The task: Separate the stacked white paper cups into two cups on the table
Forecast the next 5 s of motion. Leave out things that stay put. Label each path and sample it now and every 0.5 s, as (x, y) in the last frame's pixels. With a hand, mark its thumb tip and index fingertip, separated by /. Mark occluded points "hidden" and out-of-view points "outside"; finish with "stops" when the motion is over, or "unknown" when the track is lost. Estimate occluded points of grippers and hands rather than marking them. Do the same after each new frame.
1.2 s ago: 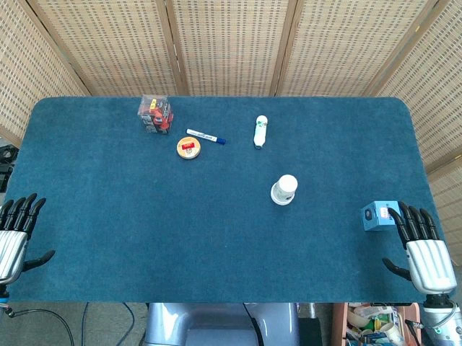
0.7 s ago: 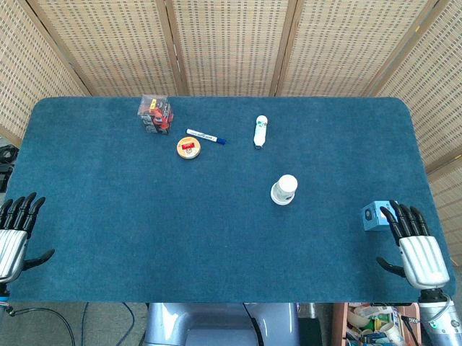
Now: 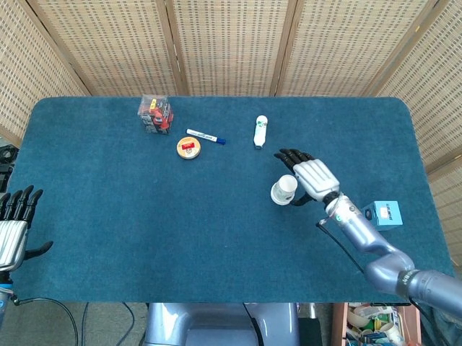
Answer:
white paper cup: (284, 189) (284, 189) (284, 189) (274, 189) (251, 189) (231, 191) (226, 195) (226, 196) (227, 198) (229, 198) (242, 191)
white paper cup: (284, 190) (284, 190) (283, 190) (272, 190) (248, 189) (228, 192) (223, 196) (223, 197) (224, 198) (226, 199) (210, 193)
left robot hand: (53, 242)/(42, 190) (53, 241)/(43, 190) (54, 241)/(44, 190) (73, 231)/(67, 179) (129, 209)/(133, 166) (184, 200)/(192, 173) (199, 198)/(203, 181) (204, 199)/(209, 184) (206, 200)/(212, 187) (208, 200)/(212, 187) (196, 193)/(199, 183)
right robot hand: (291, 203)/(274, 155) (279, 205)/(263, 167) (284, 202)/(275, 175) (274, 199)/(272, 178) (251, 196)/(253, 176) (232, 197)/(236, 177) (227, 200)/(230, 181) (227, 202)/(230, 182) (228, 203)/(231, 183) (230, 202)/(233, 183) (243, 195)/(246, 177)

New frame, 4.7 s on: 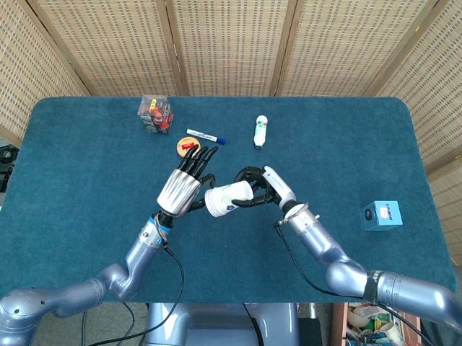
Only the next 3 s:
white paper cup: (230, 197) (250, 187) (270, 185) (283, 186) (288, 185) stops
white paper cup: (227, 198) (199, 190) (158, 182) (129, 195) (126, 198) (128, 192) (128, 192)
left robot hand: (209, 200)/(212, 187) (187, 188)/(191, 180) (150, 177)/(153, 171) (127, 187)/(129, 181) (125, 191)/(128, 178) (114, 197)/(123, 152) (76, 205)/(66, 152)
right robot hand: (232, 201)/(235, 182) (250, 192)/(253, 173) (268, 191)/(271, 173) (280, 193)/(281, 175) (288, 195)/(287, 170) (305, 201)/(301, 152) (341, 215)/(342, 165)

